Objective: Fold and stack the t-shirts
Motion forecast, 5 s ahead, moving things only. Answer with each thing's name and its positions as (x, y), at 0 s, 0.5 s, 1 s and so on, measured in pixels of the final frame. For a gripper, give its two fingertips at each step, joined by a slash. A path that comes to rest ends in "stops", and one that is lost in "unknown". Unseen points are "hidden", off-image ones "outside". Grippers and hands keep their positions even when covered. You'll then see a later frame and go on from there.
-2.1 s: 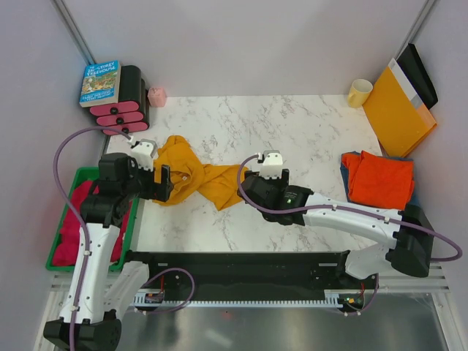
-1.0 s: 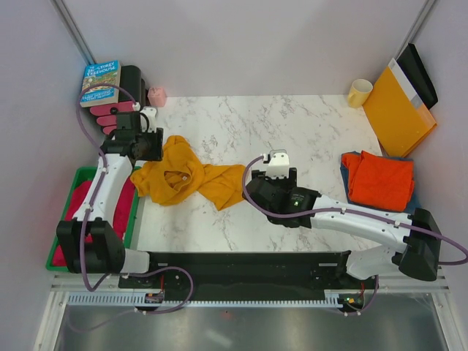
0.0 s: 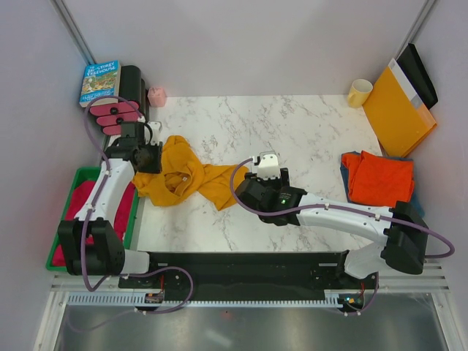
yellow t-shirt: (189, 175) (189, 176) (189, 176) (189, 176) (194, 171) (214, 143) (236, 138) (239, 160) (233, 175) (240, 170) (240, 170)
robot's left gripper: (155, 168)/(161, 169) (158, 164)/(158, 164) (160, 168)/(160, 168) (160, 169)/(160, 169) (159, 169)/(159, 169) (136, 136)/(136, 136) (123, 112)/(123, 112) (132, 135)/(132, 135) (157, 143)/(157, 143) (140, 134)/(162, 133) (158, 169)/(176, 172)
robot's right gripper: (258, 187)/(280, 184) (265, 178)/(281, 178) (238, 180)/(253, 178) (239, 185)/(245, 184) (251, 176)/(251, 176) (328, 111)/(328, 111) (357, 99)/(357, 99) (368, 122)/(368, 122) (329, 134)/(329, 134) (311, 111)/(332, 116) (285, 157)/(302, 158)

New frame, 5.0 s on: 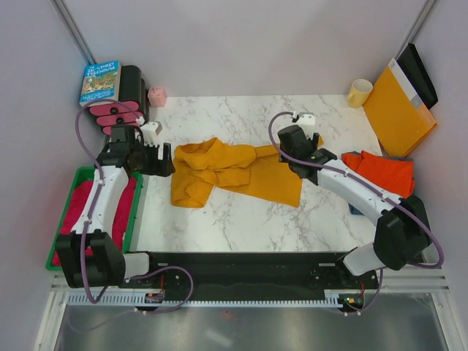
yellow t-shirt: (240, 170) (240, 170) (240, 170) (240, 170) (240, 170) (240, 170) (240, 170) (240, 170) (240, 169) (240, 169) (249, 158)
robot's left gripper: (155, 167)/(174, 170) (175, 178)/(189, 183) (169, 195)/(179, 199) (172, 202)/(177, 204) (173, 203)/(173, 203) (168, 197)/(179, 200) (171, 201)/(171, 201) (173, 200)/(173, 200) stops
robot's right gripper: (288, 152)/(306, 154) (270, 171)/(288, 171) (270, 176)/(287, 176) (273, 177)/(290, 177) (278, 181)/(296, 183) (284, 192)/(302, 194) (282, 192)/(301, 194) (288, 199)/(305, 202) (289, 200)/(303, 203) (287, 196)/(298, 200) (290, 198)/(290, 198)

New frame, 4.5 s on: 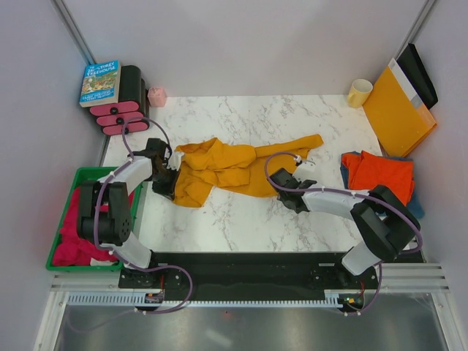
yellow t-shirt: (240, 169) (249, 158) (258, 148) (264, 139) (259, 137) (253, 135) (230, 167) (224, 129) (196, 83) (219, 130) (227, 172)
robot's left gripper: (173, 198)/(173, 198) (174, 198)/(174, 198) (169, 170)/(169, 170) (128, 112)/(128, 112) (101, 104)/(101, 104) (65, 105)/(65, 105) (82, 90)/(82, 90) (129, 56)/(129, 56) (106, 52)/(106, 52) (78, 76)/(78, 76) (116, 97)/(116, 97)
robot's right gripper: (287, 196)/(298, 200) (290, 198)/(290, 198) (290, 166)/(290, 166) (374, 86)/(374, 86) (379, 85)/(379, 85) (428, 86)/(428, 86) (403, 87)/(403, 87) (328, 64)/(328, 64) (331, 61)/(331, 61) (381, 71)/(381, 71) (354, 94)/(354, 94)

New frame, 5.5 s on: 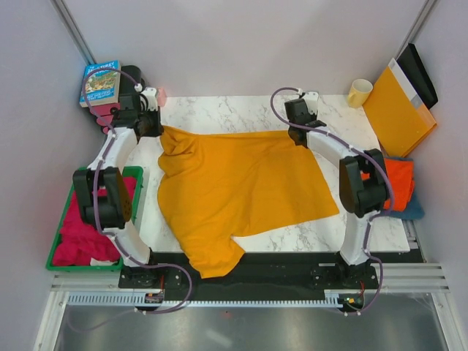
yellow t-shirt: (235, 190) (235, 171) (235, 165) (233, 138) (242, 120) (236, 166) (252, 199) (246, 185) (240, 171) (235, 161) (235, 157)
robot's left gripper: (162, 130)/(162, 130) (170, 106)/(170, 106) (180, 99)/(180, 99) (159, 68)/(159, 68) (103, 111)/(103, 111) (103, 92)/(103, 92) (173, 136)/(173, 136) (179, 123)/(179, 123) (180, 95)/(180, 95) (180, 100)/(180, 100) (175, 90)/(175, 90)
robot's right gripper: (310, 130)/(310, 130) (310, 114)/(310, 114) (312, 116)/(312, 116) (322, 79)/(322, 79) (395, 91)/(395, 91) (391, 81)/(391, 81) (329, 129)/(329, 129) (315, 127)/(315, 127) (319, 120)/(319, 120) (316, 118)/(316, 118) (320, 113)/(320, 113)

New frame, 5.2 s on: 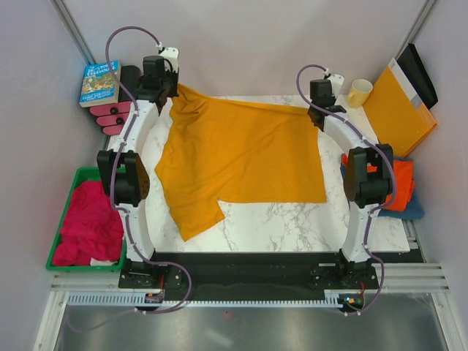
yellow t-shirt: (235, 156) (233, 169) (232, 171) (232, 172) (232, 173) (232, 173) (232, 174) (233, 178) stops
robot's left gripper: (174, 86)/(174, 86) (174, 119)/(174, 119) (174, 131)/(174, 131) (172, 140)/(172, 140) (165, 144)/(179, 147) (171, 112)/(182, 114) (186, 135)/(191, 135) (177, 144)/(189, 146) (180, 119)/(187, 121) (189, 143)/(189, 143) (188, 147)/(188, 147)
robot's right gripper: (321, 111)/(321, 111) (323, 138)/(323, 138) (322, 141)/(322, 141) (320, 150)/(320, 150) (316, 153)/(323, 156) (308, 126)/(308, 126) (299, 144)/(299, 144) (303, 150)/(303, 150) (273, 125)/(278, 126) (218, 164)/(218, 164) (197, 171)/(197, 171)

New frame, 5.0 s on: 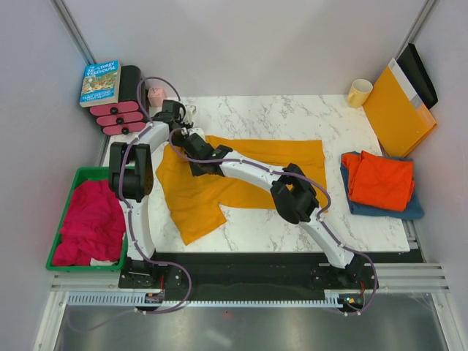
robot's right gripper: (197, 170)/(197, 170) (196, 168)/(196, 168) (206, 156)/(206, 156) (201, 151)/(208, 150) (194, 153)/(202, 151) (189, 154)/(197, 153) (194, 151)/(204, 149) (201, 149)/(201, 149) (202, 155)/(202, 155) (202, 164)/(202, 164) (201, 176)/(204, 175)

